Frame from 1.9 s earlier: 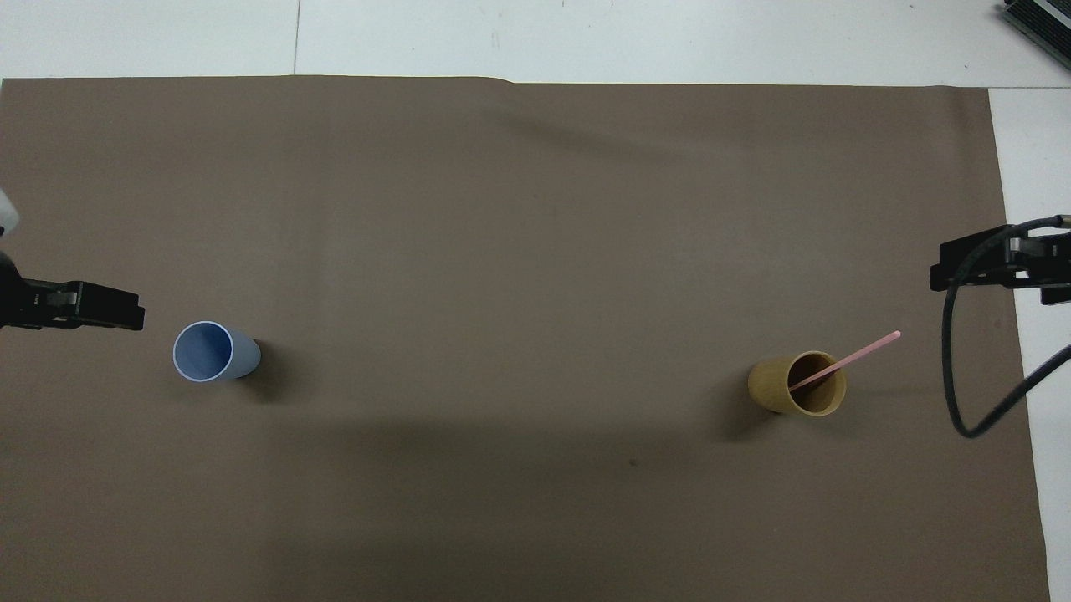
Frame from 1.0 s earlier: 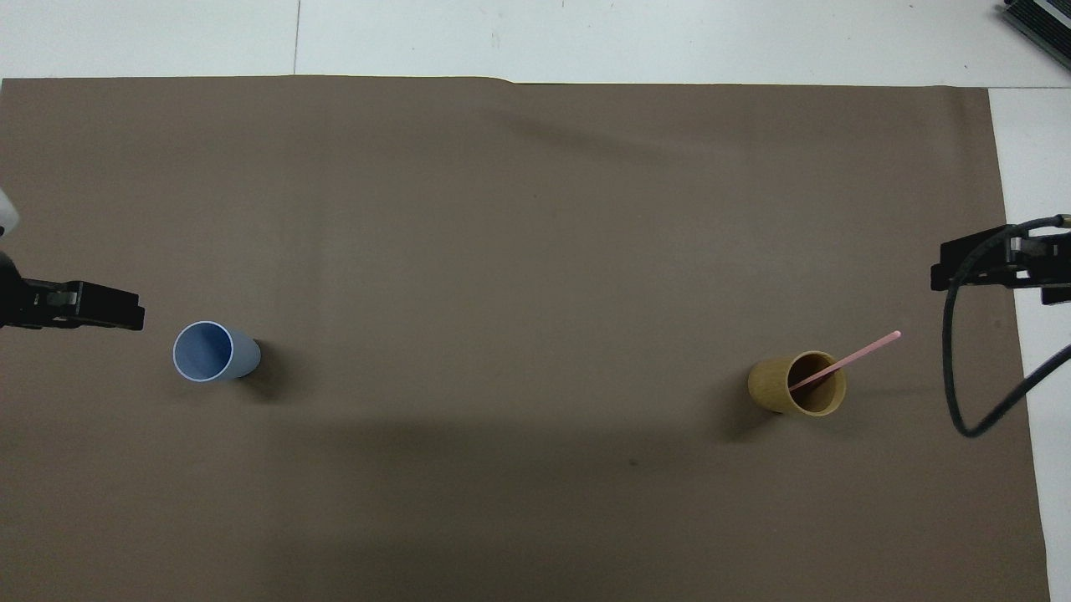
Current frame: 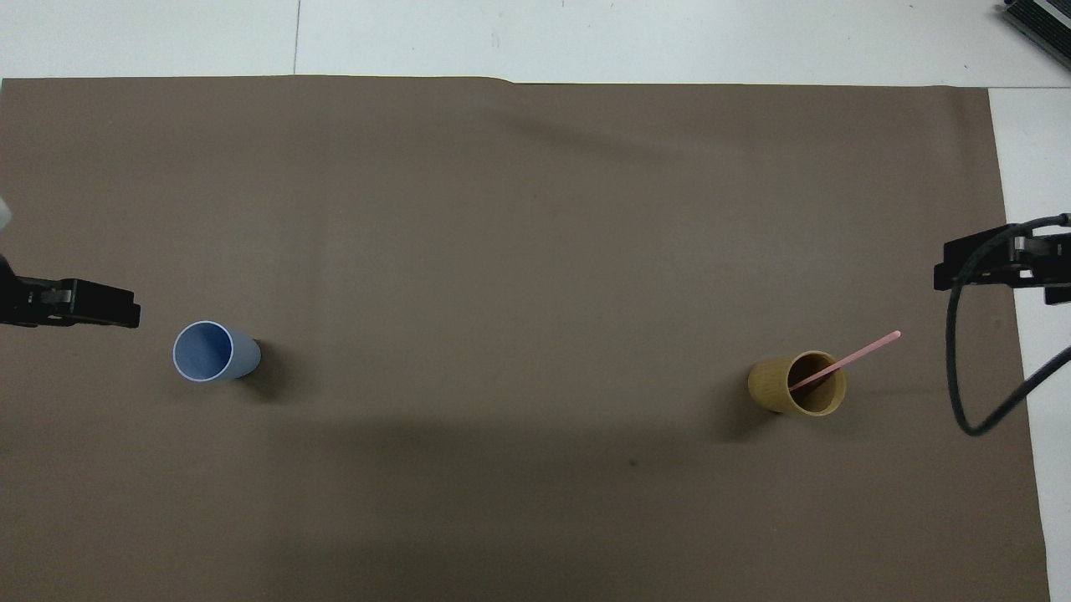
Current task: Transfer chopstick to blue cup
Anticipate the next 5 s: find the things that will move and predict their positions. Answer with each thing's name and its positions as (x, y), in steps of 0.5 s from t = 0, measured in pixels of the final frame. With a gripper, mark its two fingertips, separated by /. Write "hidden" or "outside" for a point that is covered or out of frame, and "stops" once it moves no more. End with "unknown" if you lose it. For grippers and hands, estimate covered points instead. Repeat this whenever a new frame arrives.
robot's left gripper: (127, 314)/(30, 315) (121, 315)/(25, 311) (143, 321)/(51, 316) (150, 320)/(60, 315) (156, 314)/(67, 309) (168, 319)/(83, 314) (176, 324)/(94, 319) (179, 334)/(107, 327) (204, 329)/(140, 323) (190, 331)/(171, 329) (185, 330)/(182, 330)

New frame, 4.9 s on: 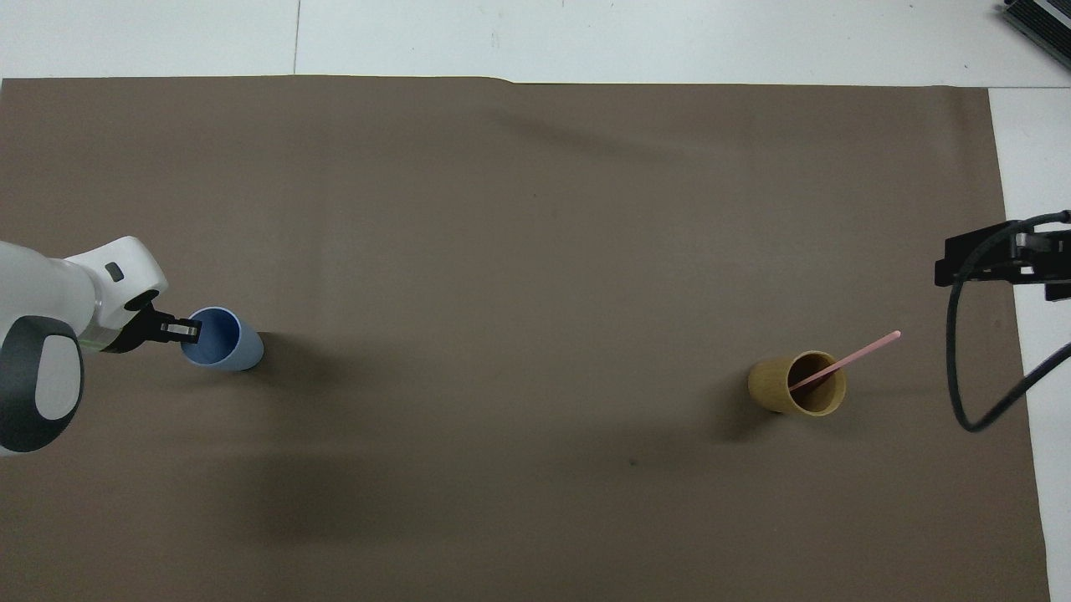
blue cup: (221, 339) (229, 333) (329, 335) (421, 343) (466, 349) stops
robot's left gripper: (185, 330)/(182, 330) (183, 322)/(179, 322) (285, 312)/(282, 311) (397, 343)/(393, 343) (438, 344)/(435, 344) (442, 343)/(438, 343) (452, 344)/(430, 344) (468, 342)/(410, 342) (373, 319)/(294, 314) (224, 313)/(142, 299) (206, 314)/(123, 298)
robot's right gripper: (1049, 287)/(944, 273) (1049, 287)/(944, 273) (1049, 287)/(944, 273) (1049, 287)/(944, 273) (1049, 287)/(944, 273) (1046, 286)/(942, 272) (1001, 271)/(909, 259) (942, 294)/(866, 282) (926, 327)/(859, 319) (901, 332)/(870, 328) (890, 334)/(873, 332)

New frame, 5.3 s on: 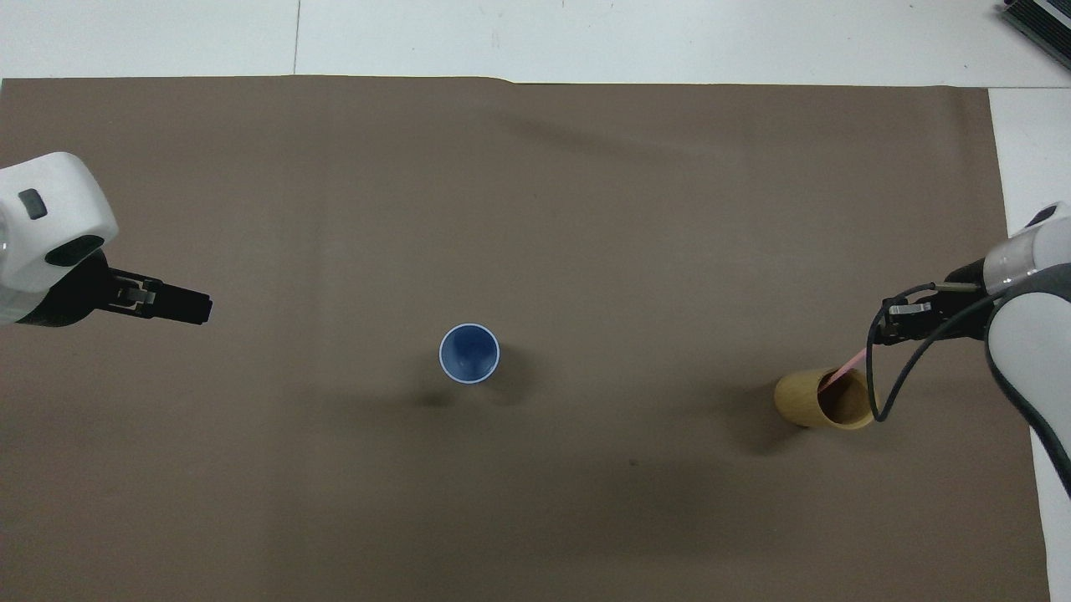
pink chopstick: (845, 370) (850, 362) (867, 349) (792, 347) (663, 342) (509, 353) hidden hidden hidden hidden hidden
robot's left gripper: (202, 309)/(117, 292) (177, 308)/(87, 290) (170, 309)/(78, 291) (167, 309)/(75, 290) (167, 309)/(75, 290) (167, 308)/(75, 290) (167, 308)/(75, 290) (166, 308)/(74, 290) (165, 307)/(73, 289) (146, 310)/(53, 295) (147, 310)/(54, 295)
robot's right gripper: (883, 335)/(876, 335) (895, 328)/(888, 328) (938, 331)/(930, 331) (877, 330)/(868, 331) (674, 326)/(664, 328) (530, 342)/(520, 345) (492, 336)/(483, 339) (494, 335)/(486, 337) (511, 332)/(474, 345) (524, 320)/(446, 340) (646, 301)/(562, 300)

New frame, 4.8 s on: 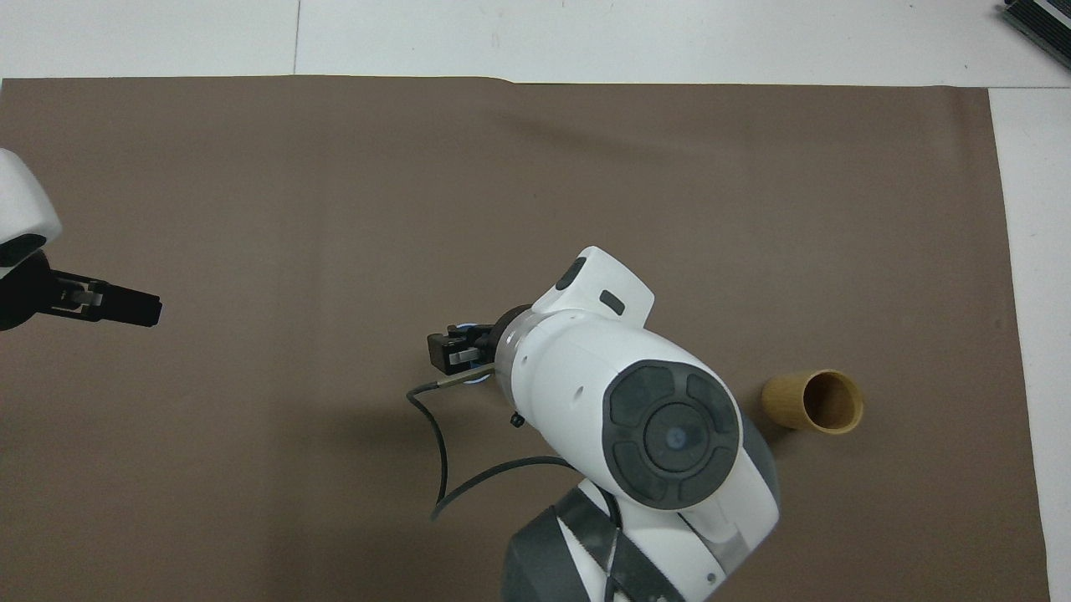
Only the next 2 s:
robot's left gripper: (152, 310)/(58, 295) (127, 308)/(33, 296) stops
robot's right gripper: (574, 314)/(492, 321) (752, 295)/(663, 285) (840, 308)/(744, 299) (986, 309)/(880, 300) (997, 289)/(895, 285)

